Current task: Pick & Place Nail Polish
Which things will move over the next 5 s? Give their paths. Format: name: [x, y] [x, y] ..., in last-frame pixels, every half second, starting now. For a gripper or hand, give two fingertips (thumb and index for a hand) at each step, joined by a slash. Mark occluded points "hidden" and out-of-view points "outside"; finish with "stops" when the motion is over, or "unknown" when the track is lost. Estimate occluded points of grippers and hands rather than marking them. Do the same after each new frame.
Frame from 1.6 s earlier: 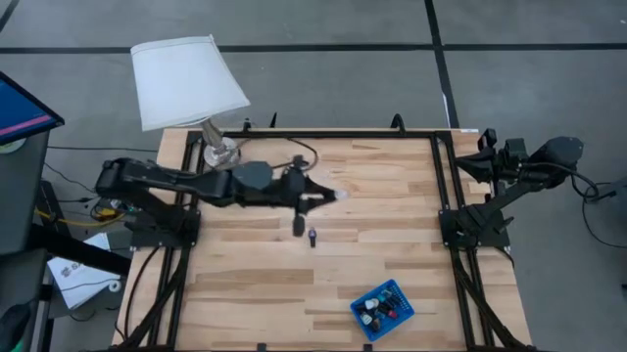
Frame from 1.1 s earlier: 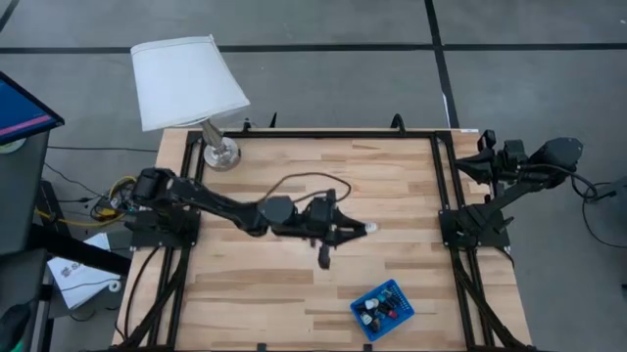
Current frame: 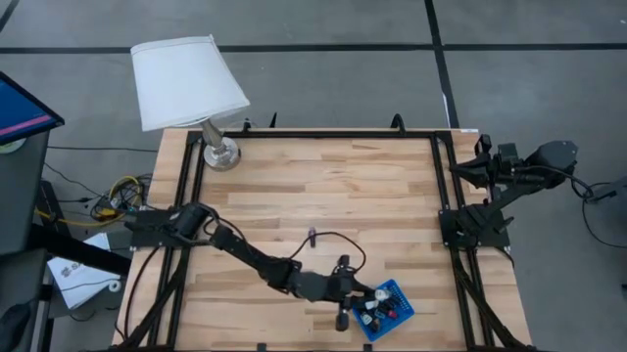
white nail polish bottle: [378, 295] [376, 301] [375, 305] [374, 308] stops
robot's left gripper: [375, 295]/[375, 299] [371, 296]/[371, 300] [373, 309]/[373, 314] [368, 311]/[368, 316] [367, 311]/[367, 316] [368, 308]/[367, 317] [361, 255]/[364, 270] [319, 213]/[327, 222] [323, 239]/[330, 247] [315, 248]/[322, 257] [310, 249]/[317, 257]

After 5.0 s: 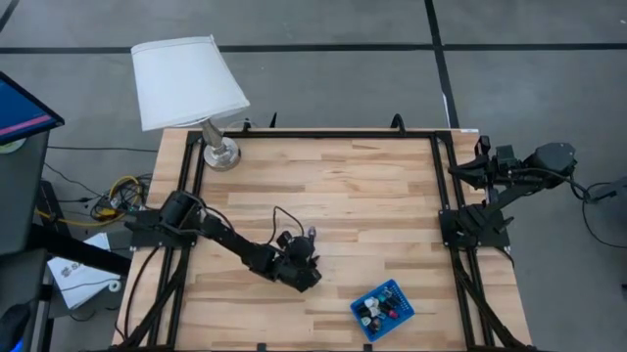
purple nail polish bottle: [312, 238] [312, 238] [312, 238] [313, 238] [314, 238] [316, 234] [319, 216] [307, 188] [275, 171] [187, 156] [191, 166]
robot's left gripper: [310, 249]/[317, 257] [300, 237]/[308, 245] [308, 226]/[316, 233] [306, 232]/[314, 239] [311, 238]/[314, 241] [313, 239]/[315, 241] [317, 214]/[320, 216] [311, 190]/[313, 193] [283, 174]/[282, 176] [198, 160]/[193, 165] [170, 164]/[166, 169]

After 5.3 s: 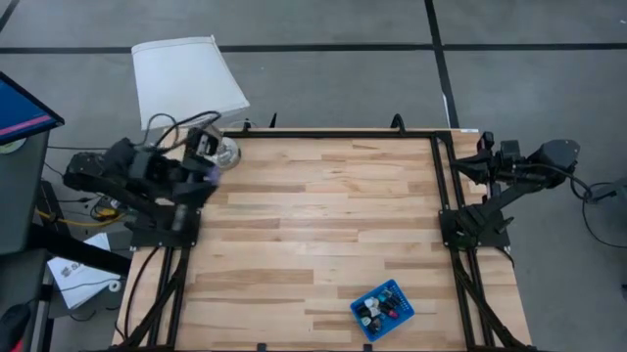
purple nail polish bottle: [210, 176] [224, 139] [239, 102] [229, 102] [186, 145] [101, 242] [102, 262] [273, 107] [317, 116] [351, 125] [345, 134]
robot's left gripper: [217, 174]/[215, 180] [260, 135]/[263, 139] [240, 98]/[243, 102] [237, 96]/[241, 99] [191, 129]/[197, 135] [117, 228]/[119, 235] [117, 252]/[115, 258] [269, 109]/[271, 115] [332, 110]/[333, 114] [348, 127]/[348, 133] [347, 136]/[347, 142]
robot's right gripper: [450, 163]/[450, 163] [450, 160]/[450, 160] [450, 156]/[450, 156] [450, 156]/[450, 156] [450, 156]/[450, 156] [450, 155]/[450, 155] [450, 154]/[450, 154] [457, 134]/[458, 132] [444, 135]/[453, 122] [436, 143]/[447, 122] [392, 148]/[399, 120]

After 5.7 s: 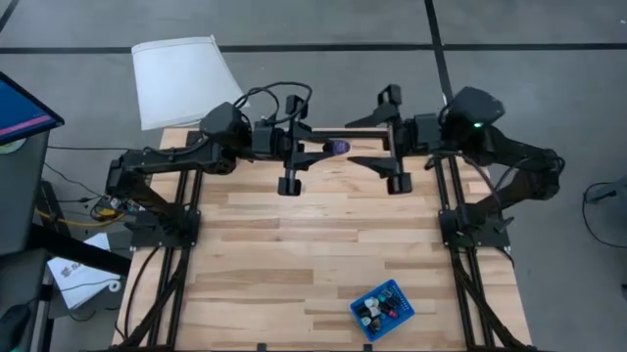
purple nail polish bottle: [337, 148] [338, 148] [348, 145] [389, 156] [416, 173] [392, 215] [382, 261] [373, 259] [363, 258] [362, 257] hidden
robot's left gripper: [335, 143]/[334, 149] [336, 144]/[335, 150] [336, 143]/[335, 149] [331, 127]/[331, 149] [289, 129]/[290, 138] [272, 164]/[272, 164] [251, 179]/[251, 179] [245, 183]/[245, 183] [245, 182]/[245, 182] [243, 183]/[243, 183] [236, 188]/[236, 188]
robot's right gripper: [349, 158]/[346, 128] [336, 158]/[333, 132] [337, 150]/[335, 140] [384, 136]/[382, 127] [429, 174]/[426, 167] [391, 211]/[388, 206] [380, 254]/[378, 251] [377, 290]/[377, 290] [375, 288]/[375, 288] [365, 257]/[370, 247] [355, 257]/[364, 245]

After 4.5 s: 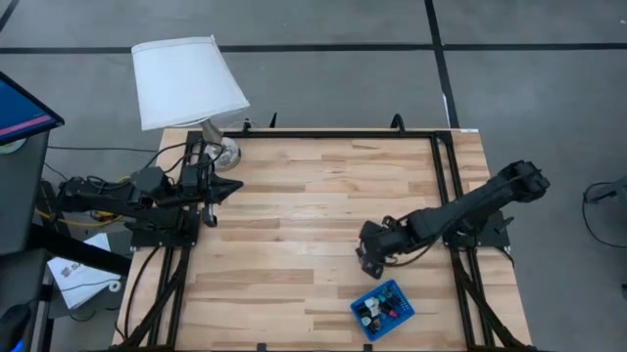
purple nail polish bottle: [362, 257] hidden hidden hidden hidden hidden hidden [383, 306] stops
robot's left gripper: [243, 183]/[243, 183] [236, 188]/[236, 188] [243, 196]/[243, 196] stops
robot's right gripper: [365, 257]/[370, 247] [355, 257]/[364, 245] [358, 258]/[365, 250] [358, 255]/[359, 253] [354, 265]/[355, 263] [378, 306]/[379, 303] [373, 311]/[376, 303] [382, 268]/[382, 262] [417, 243]/[417, 243] [422, 245]/[422, 245] [409, 247]/[409, 247]

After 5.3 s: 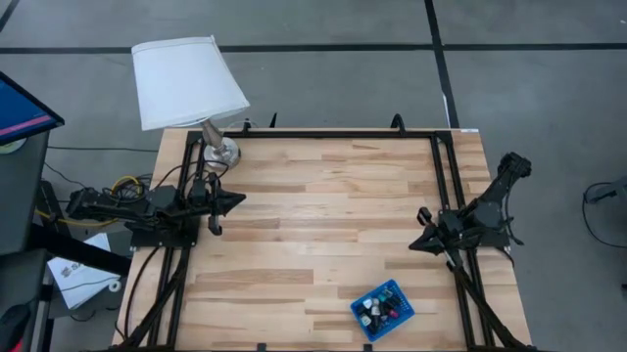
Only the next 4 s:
human hand: outside outside [1, 330]/[26, 327] [3, 321]/[29, 320] stops

